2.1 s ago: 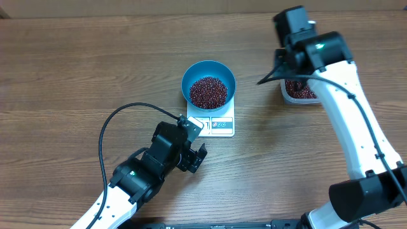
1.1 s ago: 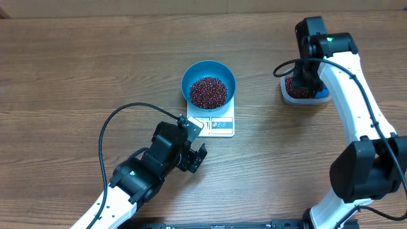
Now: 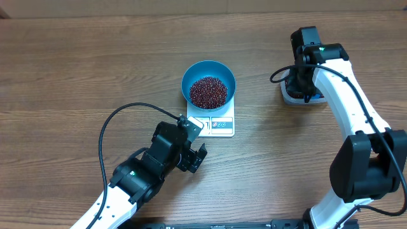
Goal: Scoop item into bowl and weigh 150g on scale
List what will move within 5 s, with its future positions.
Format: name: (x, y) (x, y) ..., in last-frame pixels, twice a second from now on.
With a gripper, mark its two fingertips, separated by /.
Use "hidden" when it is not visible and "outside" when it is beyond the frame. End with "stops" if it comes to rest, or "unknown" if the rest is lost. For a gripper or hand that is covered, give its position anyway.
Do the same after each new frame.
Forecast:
blue scoop: (309, 89) (303, 90) (305, 88) (307, 89) (299, 88) (305, 87) (308, 85) (310, 84) (305, 80) (272, 69) (230, 66)
robot's right gripper: (306, 90)/(306, 90) (300, 89)/(300, 89) (304, 88)/(304, 88) (300, 92)/(300, 92) (290, 92)/(290, 92) (297, 88)/(297, 88) (303, 88)/(303, 88) (315, 89)/(315, 89) (319, 85)/(319, 85) (282, 75)/(282, 75) (233, 71)/(233, 71)

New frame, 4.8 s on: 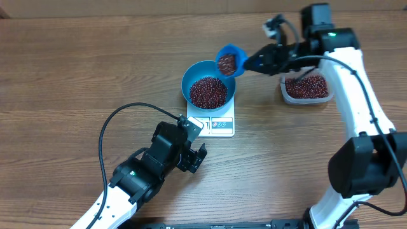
blue scoop: (236, 62) (220, 72) (213, 75) (212, 74) (215, 75) (219, 75) (220, 75) (221, 77) (220, 76) (218, 76) (214, 82)
robot's right gripper: (245, 66)/(245, 66) (220, 77)/(220, 77) (215, 80)/(215, 80) (215, 80)/(215, 80) (220, 79)/(220, 79) (221, 79)/(221, 79) (221, 80)/(221, 80) (223, 84)/(223, 84) (223, 83)/(223, 83) (222, 84)/(222, 84) (216, 92)/(216, 92)

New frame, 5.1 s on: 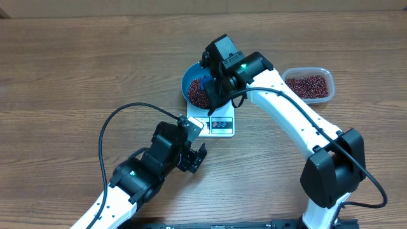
blue scoop: (213, 84) (205, 92) (212, 85) (217, 77) (223, 74) (228, 73) (231, 71) (233, 71) (232, 72) (229, 72) (228, 73)
robot's right gripper: (214, 94)/(214, 94) (211, 96)/(211, 96) (218, 88)/(218, 88) (223, 78)/(223, 78) (231, 77)/(231, 77) (234, 77)/(234, 77) (234, 77)/(234, 77) (236, 77)/(236, 77) (236, 77)/(236, 77) (230, 80)/(230, 80) (230, 80)/(230, 80)

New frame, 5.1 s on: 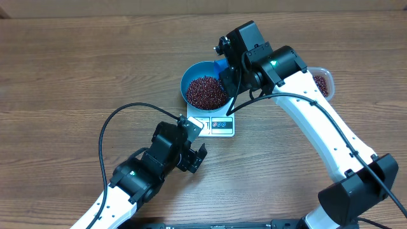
blue scoop: (228, 73) (226, 76) (248, 68) (277, 57) (310, 62) (332, 68) hidden (268, 59) (224, 73) (218, 79) (215, 86)
robot's right gripper: (230, 80)/(230, 80) (228, 81)/(228, 81) (234, 76)/(234, 76) (285, 62)/(285, 62) (313, 65)/(313, 65) (334, 70)/(334, 70) (330, 69)/(330, 69) (270, 62)/(270, 62) (227, 81)/(227, 81) (222, 83)/(222, 83) (220, 91)/(220, 91)

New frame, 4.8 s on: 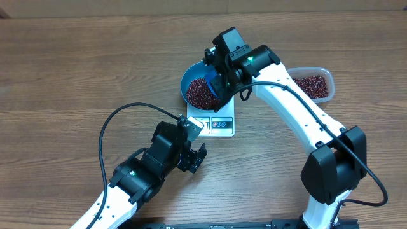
blue scoop: (218, 83) (211, 91) (202, 86) (213, 78) (224, 70) (220, 74) (216, 78) (212, 84) (208, 87) (204, 91) (200, 94)
robot's right gripper: (222, 88)/(222, 88) (216, 96)/(216, 96) (209, 90)/(209, 90) (218, 81)/(218, 81) (229, 76)/(229, 76) (229, 83)/(229, 83) (220, 88)/(220, 88) (217, 92)/(217, 92) (216, 96)/(216, 96) (210, 102)/(210, 102) (207, 102)/(207, 102)

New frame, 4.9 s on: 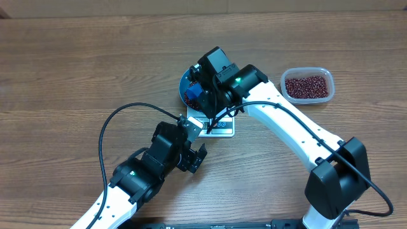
blue scoop: (199, 95) (205, 90) (210, 85) (215, 81) (222, 80) (225, 79) (227, 76) (228, 76) (228, 75) (226, 75) (224, 77)
robot's right gripper: (206, 103)/(206, 103) (212, 95)/(212, 95) (216, 88)/(216, 88) (227, 82)/(227, 82) (232, 83)/(232, 83) (234, 82)/(234, 82) (236, 80)/(236, 80) (237, 79)/(237, 79) (233, 82)/(233, 82) (233, 83)/(233, 83) (228, 84)/(228, 84)

